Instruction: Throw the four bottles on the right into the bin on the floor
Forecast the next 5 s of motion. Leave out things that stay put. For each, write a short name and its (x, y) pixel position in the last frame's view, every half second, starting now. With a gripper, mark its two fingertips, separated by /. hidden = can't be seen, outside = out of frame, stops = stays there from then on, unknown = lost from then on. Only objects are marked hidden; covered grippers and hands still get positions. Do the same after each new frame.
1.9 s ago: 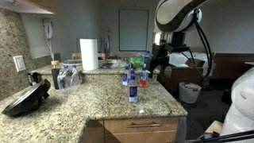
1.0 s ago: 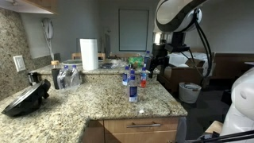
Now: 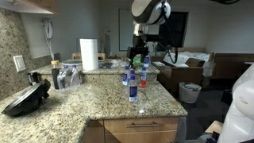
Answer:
clear water bottle with blue cap and blue label: (133, 90) (133, 90) (133, 90) (133, 90) (136, 88) (151, 82) (171, 77) (171, 74) (171, 72) (177, 77) (178, 85)
gripper: (142, 63)/(132, 65) (142, 74)/(132, 77) (136, 77)/(127, 80) (135, 80)/(131, 81) (136, 79)/(132, 80) (154, 72)/(150, 72) (176, 66)/(171, 66) (177, 66)/(173, 65) (177, 63)/(173, 62) (183, 69)/(178, 68) (183, 78)/(179, 76)

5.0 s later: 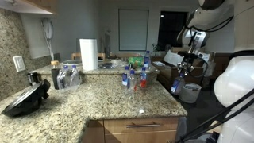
clear water bottle with blue cap and blue label: (178, 85) (177, 86) (178, 93) (176, 93) (172, 93) (174, 95) (174, 98) (171, 101) hidden hidden hidden
gripper: (183, 78)/(179, 76) (182, 79)/(179, 77) (182, 87)/(178, 85) (181, 87)/(177, 86) (176, 87)/(173, 86) (177, 89)/(173, 88) (179, 92)/(175, 91) (177, 91)/(171, 89) (181, 80)/(171, 76) (180, 64)/(168, 62) (173, 60)/(161, 59)

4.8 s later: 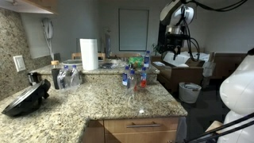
clear water bottle with red and blue label: (143, 78) (143, 78) (143, 78) (143, 78) (143, 78) (143, 78) (143, 78) (143, 78) (146, 78) (152, 78) (160, 80)
gripper: (174, 60)/(162, 59) (174, 60)/(162, 59) (171, 58)/(159, 57) (162, 57)/(151, 57) (155, 61)/(145, 62) (153, 66)/(143, 67) (151, 68)/(141, 70) (148, 68)/(141, 69) (147, 69)/(144, 70) (155, 68)/(151, 68) (173, 68)/(169, 68)

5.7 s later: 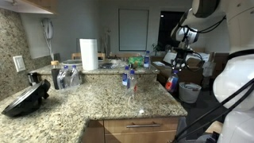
clear water bottle with red and blue label: (172, 82) (174, 83) (173, 85) (172, 87) (171, 89) (171, 91) (169, 93) (167, 94) (166, 95) hidden hidden
gripper: (178, 73)/(174, 72) (180, 74)/(176, 73) (181, 79)/(177, 78) (176, 82)/(173, 81) (175, 83)/(172, 82) (175, 85)/(172, 85) (172, 88)/(169, 87) (170, 89)/(167, 88) (171, 90)/(168, 89) (171, 90)/(165, 88) (180, 80)/(170, 78)

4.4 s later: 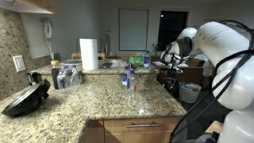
gripper: (171, 90)/(165, 89) (178, 82)/(169, 80) (178, 72)/(168, 71) (167, 70)/(156, 70) (162, 69)/(152, 71) (163, 68)/(152, 69) (151, 56)/(141, 58) (141, 64)/(132, 67) (141, 74)/(132, 77) (137, 69)/(128, 71) (136, 69)/(128, 71)

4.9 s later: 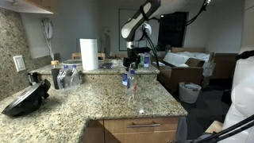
clear water bottle with red and blue label: (132, 83) (132, 83) (132, 83) (132, 83) (132, 83) (133, 83) (132, 83) (132, 84) (131, 84) (133, 81) (143, 76)
gripper: (136, 69)/(128, 71) (134, 69)/(126, 72) (135, 71)/(126, 73) (134, 74)/(128, 75) (131, 74)/(130, 74) (133, 74)/(130, 75) (137, 75)/(130, 76) (137, 74)/(130, 76) (134, 75)/(131, 76) (134, 75)/(131, 76) (147, 66)/(143, 67)

